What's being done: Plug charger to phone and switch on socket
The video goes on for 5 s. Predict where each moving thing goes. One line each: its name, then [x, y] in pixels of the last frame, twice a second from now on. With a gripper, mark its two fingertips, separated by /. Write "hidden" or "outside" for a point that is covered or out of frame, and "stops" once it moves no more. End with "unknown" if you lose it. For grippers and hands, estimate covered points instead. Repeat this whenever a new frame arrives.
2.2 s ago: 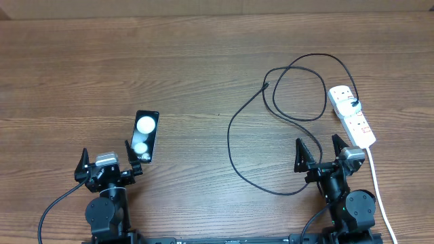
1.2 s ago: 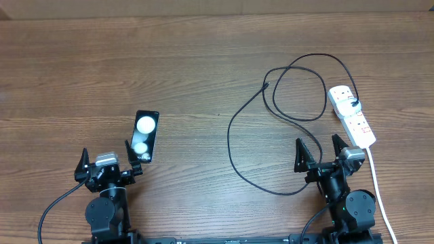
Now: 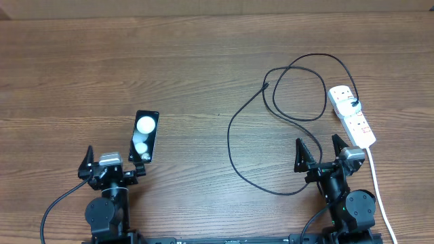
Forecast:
robot's left gripper: [94, 147]/[132, 142] [105, 142]/[143, 141] [90, 129]/[132, 127] [92, 113]/[132, 106] [92, 123]/[130, 111] [106, 127]/[141, 123] [117, 133]/[149, 132] [133, 120]/[165, 124] [134, 135]/[165, 138] [129, 135]/[160, 139] [129, 134]/[159, 137]

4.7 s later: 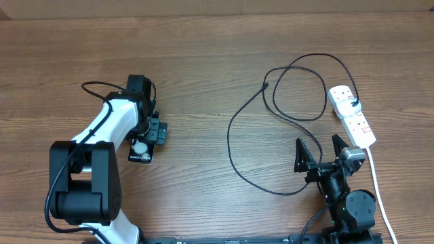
black Galaxy phone: [144, 136] [144, 136] [144, 136] [146, 137] [146, 137] [146, 137] [151, 138] [159, 139] [174, 139] [187, 133] [199, 119]
robot's left gripper: [127, 137]/[158, 140] [129, 133]/[159, 136] [134, 142]/[164, 143] [135, 146]/[165, 147] [135, 145]/[165, 145] [134, 143]/[163, 143] [135, 143]/[156, 142] [143, 145]/[163, 143] [168, 147]/[184, 142] [184, 140]/[196, 133] [199, 125]/[201, 117]

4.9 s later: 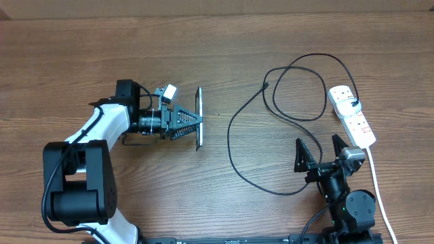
robot's left gripper: [198, 126]/[201, 119] [200, 123]/[200, 114] [200, 124]/[200, 112] [201, 127]/[200, 109] stops
robot's right gripper: [300, 139]/[333, 136] [300, 139]/[333, 136] [300, 139]/[333, 136] [300, 139]/[333, 136] [300, 139]/[333, 136] [300, 139]/[333, 136] [300, 139]/[333, 136] [292, 143]/[319, 137] [283, 149]/[304, 140] [285, 151]/[312, 148] [247, 138]/[270, 130]

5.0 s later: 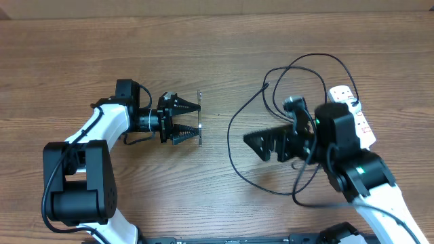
black Galaxy phone: [199, 117] [199, 117] [199, 117] [199, 117] [199, 118] [198, 119] [197, 120] [197, 122] [223, 109] [233, 97] [218, 95]
robot's left gripper: [200, 128]/[200, 108] [200, 128]/[200, 108] [200, 128]/[200, 108] [200, 129]/[200, 108] [200, 129]/[200, 109] [200, 129]/[200, 109] [199, 127]/[198, 107] [199, 130]/[199, 106] [182, 103]/[184, 77] [143, 131]/[165, 111] [114, 189]/[130, 162]
robot's right gripper: [247, 138]/[270, 130] [219, 172]/[248, 157] [197, 146]/[232, 136] [188, 139]/[215, 129] [190, 134]/[209, 125] [196, 132]/[203, 129] [202, 130]/[204, 129] [202, 126]/[203, 126] [236, 107]/[237, 107] [252, 91]/[252, 91] [237, 92]/[237, 92]

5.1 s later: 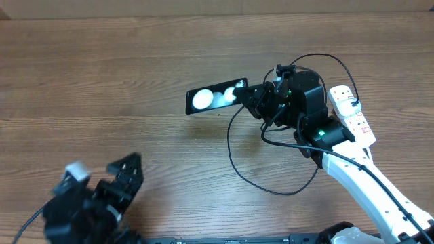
black Galaxy phone: [217, 96] [203, 100] [191, 106] [184, 116] [184, 119] [178, 125] [189, 135] [203, 129] [203, 129] [199, 131] [198, 129]
robot's left gripper: [127, 177]/[138, 151] [170, 152]/[163, 133] [172, 139]/[164, 123] [182, 122]/[179, 116] [182, 118]/[182, 117] [175, 123]/[175, 123] [187, 134]/[187, 134] [203, 118]/[203, 118] [207, 130]/[207, 130] [198, 124]/[198, 123] [198, 124]/[198, 123]
robot's right gripper: [236, 92]/[236, 92] [231, 88]/[231, 88] [212, 105]/[212, 105] [203, 117]/[203, 117] [204, 119]/[204, 119] [203, 118]/[210, 131] [241, 106]/[270, 116] [269, 103]/[296, 119] [265, 99]/[285, 111] [254, 93]/[269, 103] [251, 88]/[262, 98]

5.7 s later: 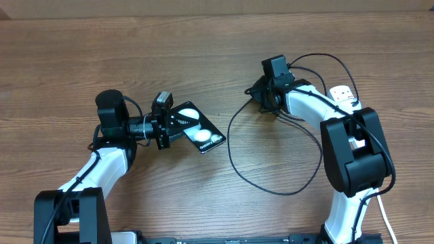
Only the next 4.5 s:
black Galaxy phone: [197, 127] [196, 125] [192, 120] [184, 110] [176, 100] [164, 98] [152, 95] [150, 95] [151, 95] [164, 98]
black charger cable: [290, 118] [291, 121] [292, 124] [292, 127] [292, 129] [292, 128] [292, 128] [293, 131] [293, 135] [290, 139]
robot's left gripper: [198, 124]/[198, 123] [198, 123]/[198, 123] [187, 113]/[187, 113] [186, 100]/[186, 100] [174, 97]/[174, 96] [151, 92]/[151, 92] [151, 92]/[151, 91] [151, 92]/[151, 91] [152, 92]/[151, 92] [167, 94]/[167, 94]
robot's right gripper: [257, 95]/[259, 96] [268, 89]/[268, 89] [271, 154]/[271, 154] [247, 158]/[247, 158] [239, 135]/[239, 135] [225, 126]/[243, 123] [238, 120]/[250, 123] [240, 129]/[242, 129] [234, 142]/[234, 142] [219, 172]/[219, 172]

